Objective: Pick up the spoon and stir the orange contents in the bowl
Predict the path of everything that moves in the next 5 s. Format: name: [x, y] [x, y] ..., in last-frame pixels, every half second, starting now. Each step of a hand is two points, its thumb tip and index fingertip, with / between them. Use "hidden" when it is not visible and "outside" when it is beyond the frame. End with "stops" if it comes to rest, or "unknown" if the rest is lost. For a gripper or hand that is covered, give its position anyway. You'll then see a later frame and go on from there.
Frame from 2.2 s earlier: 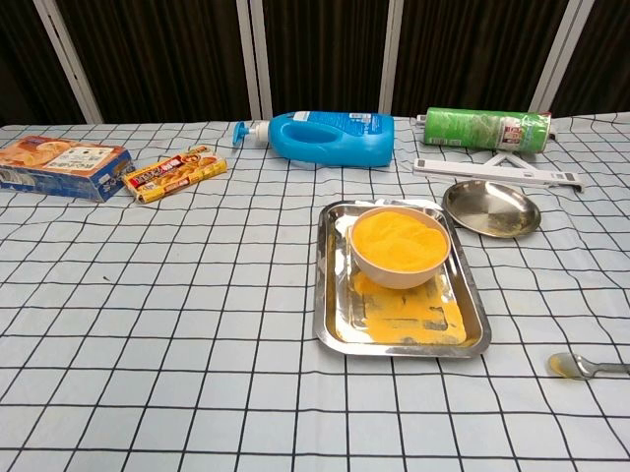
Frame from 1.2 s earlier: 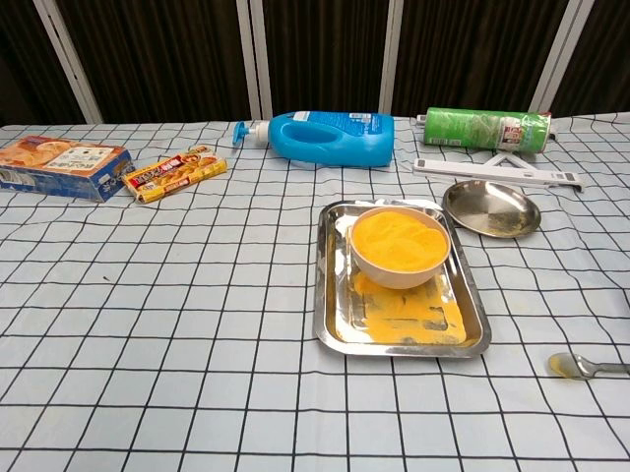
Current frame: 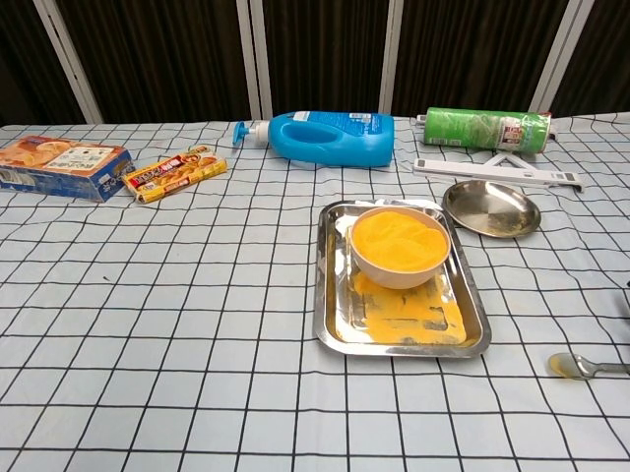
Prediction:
metal spoon: [612, 369] [612, 369] [611, 365] [601, 349] [575, 301] [529, 220] [476, 218] [450, 229] [449, 234] [452, 241] [452, 241]
right robot hand: outside outside outside outside outside [578, 218]/[577, 205] [511, 218]/[510, 207] [470, 229]/[464, 213] [475, 232]/[458, 193] [498, 239]/[474, 184] [524, 252]/[511, 229]

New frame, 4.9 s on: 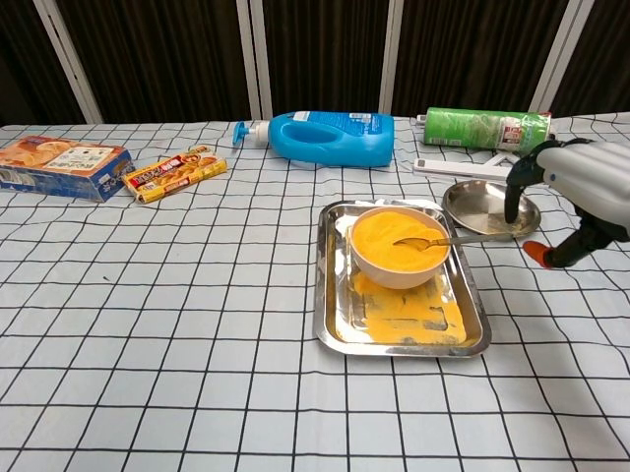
metal spoon: [452, 241] [452, 240] [451, 236] [448, 231] [446, 226] stops
right robot hand: [525, 246]/[510, 220] [523, 271]/[514, 254] [512, 262]/[505, 247] [499, 251]/[490, 232] [492, 242]/[478, 215] [484, 229]/[464, 194] [478, 221]/[460, 191] [475, 223]/[463, 202] [472, 225]/[466, 209] [471, 225]/[467, 213] [468, 224]/[469, 215]

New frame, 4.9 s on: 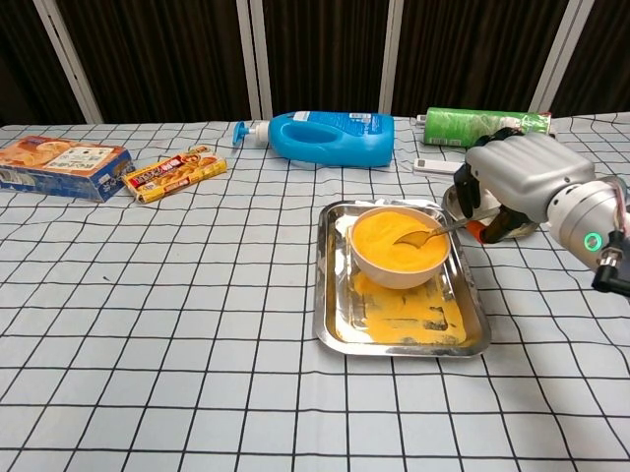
metal spoon: [447, 228] [444, 223] [442, 208] [436, 191] [447, 197] [454, 214] [451, 229] [445, 214] [447, 216] [438, 225] [442, 220]
right robot hand: [468, 225]/[468, 215] [469, 222]/[471, 214] [464, 209]/[465, 201] [453, 193]/[454, 184] [459, 197]/[460, 188] [462, 213]/[462, 205] [460, 230]/[461, 222] [455, 214]/[457, 206] [457, 216]/[458, 208] [446, 227]/[447, 217] [454, 219]/[455, 210]

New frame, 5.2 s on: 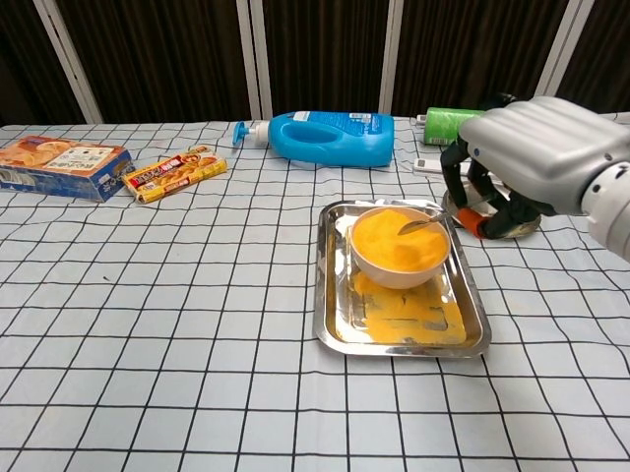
metal spoon: [445, 215] [464, 236] [452, 237] [436, 222] [450, 216] [464, 227] [452, 230] [438, 212] [437, 202] [430, 210] [432, 220]
right robot hand: [460, 213]/[461, 206] [479, 234]/[480, 225] [464, 233]/[465, 224] [448, 215]/[448, 206] [462, 210]/[463, 201] [477, 222]/[479, 214] [464, 226]/[466, 217] [448, 208]/[450, 200] [446, 198]/[449, 190] [439, 207]/[442, 199] [439, 222]/[441, 213]

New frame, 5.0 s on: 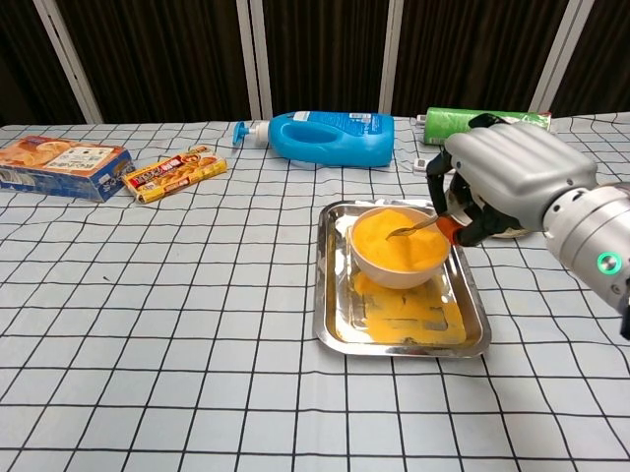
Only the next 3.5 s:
metal spoon: [432, 220] [441, 224] [433, 195] [439, 209] [450, 167] [513, 142] [529, 178] [539, 208]
right robot hand: [439, 222]/[441, 213] [451, 223]/[453, 214] [446, 192]/[448, 183] [452, 206]/[455, 197] [466, 162]/[469, 154] [527, 137]/[531, 129] [537, 176]/[540, 168] [550, 183]/[549, 160]

